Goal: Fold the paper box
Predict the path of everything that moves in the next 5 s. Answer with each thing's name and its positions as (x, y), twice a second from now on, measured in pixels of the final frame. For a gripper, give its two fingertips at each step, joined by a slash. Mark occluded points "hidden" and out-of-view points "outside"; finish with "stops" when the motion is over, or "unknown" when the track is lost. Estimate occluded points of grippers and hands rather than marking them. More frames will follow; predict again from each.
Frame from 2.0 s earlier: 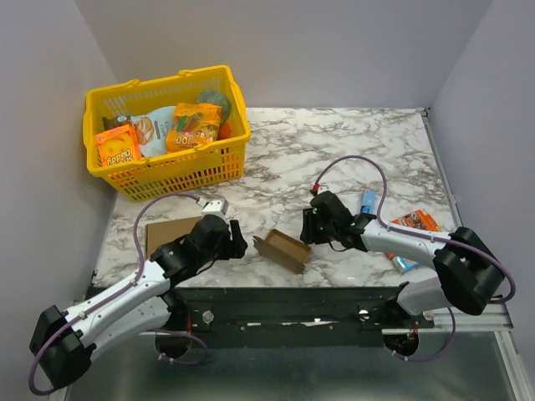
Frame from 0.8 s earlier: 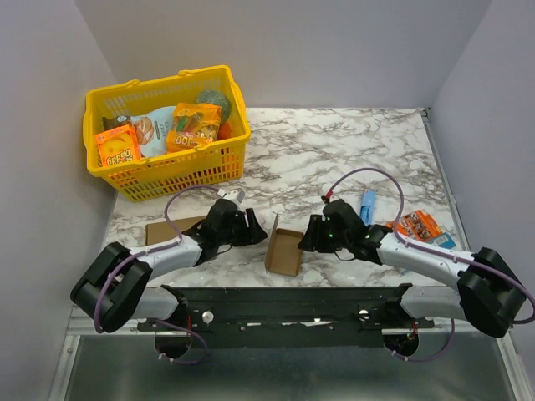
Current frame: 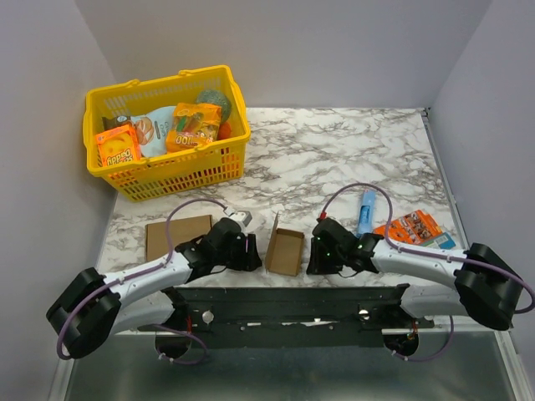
robot's left gripper: (248, 260)/(261, 263) (260, 262)/(272, 265) (263, 262)/(275, 266) (245, 250)/(261, 253) (255, 225)/(271, 227) (265, 215)/(279, 217) (270, 212)/(283, 214) (281, 198)/(296, 202) (255, 158)/(275, 163) (254, 205)/(272, 218) (273, 225)/(275, 227)
robot's right gripper: (308, 271)/(314, 271) (302, 270)/(308, 269) (303, 270)/(308, 270) (309, 255)/(318, 255) (306, 236)/(315, 236) (304, 236)/(312, 235) (302, 235)/(310, 235) (308, 236)/(324, 236) (300, 213)/(315, 203) (306, 195)/(322, 187) (310, 195)/(326, 188)

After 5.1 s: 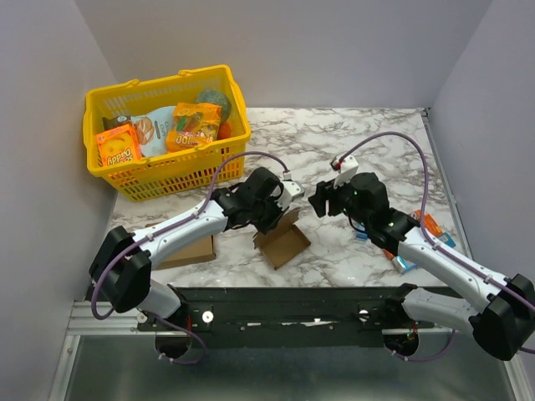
small brown cardboard box: (282, 241) (283, 241) (283, 236) (285, 236) (285, 236) (284, 231) (288, 231) (295, 235) stops
robot's left gripper: (275, 225)/(275, 225) (276, 204)/(285, 223) (260, 179)/(282, 199) (238, 224)/(261, 235) (246, 228)/(260, 235) (258, 233)/(258, 233) (264, 235)/(264, 235) (269, 239)/(269, 239) (268, 240)/(268, 240) stops
robot's right gripper: (310, 197)/(327, 189) (312, 218)/(327, 209) (305, 220)/(317, 210) (298, 217)/(310, 206) (300, 214)/(312, 203) (301, 214)/(313, 203) (304, 223)/(316, 211) (308, 218)/(318, 206) (310, 215)/(313, 211) (308, 218)/(308, 217) (304, 222)/(305, 221)

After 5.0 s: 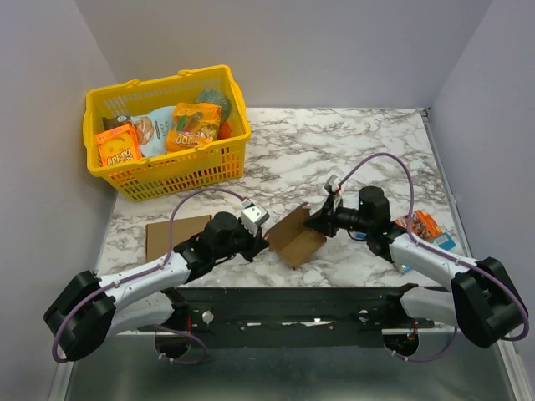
small brown cardboard box: (295, 236) (297, 233) (299, 233) (300, 235) (301, 237) (301, 237) (301, 236) (299, 236) (297, 234) (292, 231) (284, 221)
robot's left gripper: (269, 243)/(269, 243) (272, 237)/(272, 237) (270, 237)/(270, 237) (273, 241)/(273, 241) (271, 243)/(271, 243) (271, 242)/(271, 242) (271, 242)/(271, 242) (270, 243)/(270, 243) (270, 243)/(270, 243) (267, 226)/(267, 226) (265, 209)/(265, 209)
robot's right gripper: (303, 223)/(304, 222) (302, 224)/(305, 218) (306, 216)/(315, 203) (309, 219)/(317, 208) (313, 210)/(322, 199) (311, 216)/(319, 206) (310, 210)/(314, 203) (307, 210)/(308, 208) (309, 209)/(309, 209) (309, 213)/(309, 213) (305, 208)/(305, 208)

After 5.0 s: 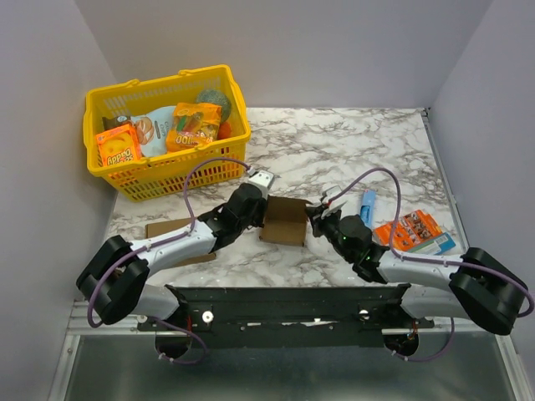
small brown cardboard box: (284, 221) (284, 219) (280, 219) (280, 216) (284, 222) (291, 231) (297, 236) (301, 239) (302, 245) (305, 253) (305, 255)
robot's left gripper: (265, 209)/(265, 209) (266, 208)/(266, 208) (261, 210)/(261, 210) (262, 212)/(262, 212) (264, 214)/(264, 214) (272, 223)/(272, 223) (281, 230)/(281, 230) (281, 232)/(281, 232) (266, 227)/(284, 240) (266, 233)/(285, 250) (282, 224)/(298, 232)
robot's right gripper: (305, 208)/(305, 208) (304, 208)/(304, 208) (298, 210)/(298, 210) (295, 198)/(295, 198) (300, 204)/(300, 204) (298, 225)/(311, 222) (305, 234)/(316, 228) (286, 225)/(299, 222) (288, 231)/(301, 230) (294, 234)/(305, 234) (296, 236)/(306, 236)

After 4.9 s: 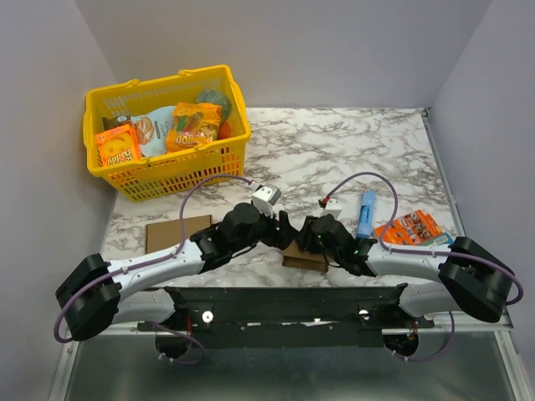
small brown cardboard box: (305, 255) (305, 258) (305, 261) (306, 261) (304, 258) (303, 258) (303, 258) (304, 259) (304, 261) (304, 263) (309, 266)
robot's left gripper: (282, 223)/(298, 232) (281, 245)/(290, 248) (283, 251)/(290, 254) (285, 250)/(291, 253) (281, 246)/(290, 251) (253, 216)/(276, 222) (246, 237)/(267, 244) (249, 237)/(270, 244) (254, 240)/(273, 245) (272, 239)/(285, 244) (281, 248)/(289, 252)
robot's right gripper: (295, 236)/(305, 236) (297, 237)/(306, 237) (299, 238)/(309, 237) (317, 251)/(331, 251) (317, 254)/(328, 255) (294, 241)/(316, 230) (295, 254)/(308, 232) (291, 260)/(300, 236) (291, 268)/(300, 243) (295, 269)/(303, 245) (297, 272)/(305, 248)

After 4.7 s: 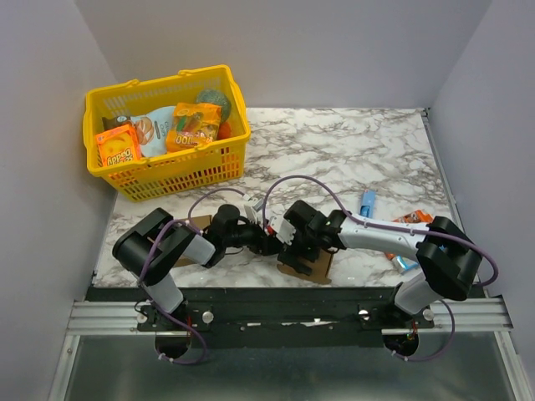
small brown cardboard box: (306, 265) (311, 267) (317, 268) (326, 272) (329, 273) (329, 273) (325, 271) (307, 263) (287, 254) stops
robot's left gripper: (279, 244)/(288, 248) (282, 249)/(290, 253) (293, 258)/(295, 259) (296, 253)/(297, 254) (295, 245)/(305, 253) (294, 251)/(308, 260) (285, 245)/(302, 254) (263, 228)/(282, 234) (249, 228)/(268, 229) (252, 235)/(267, 235) (253, 236)/(268, 236)
robot's right gripper: (297, 271)/(305, 247) (298, 272)/(305, 248) (295, 272)/(302, 248) (291, 263)/(302, 240) (314, 234)/(339, 228) (337, 247)/(361, 257) (333, 266)/(352, 276) (320, 257)/(323, 259) (311, 251)/(311, 251) (304, 248)/(309, 251) (305, 254)/(312, 256)

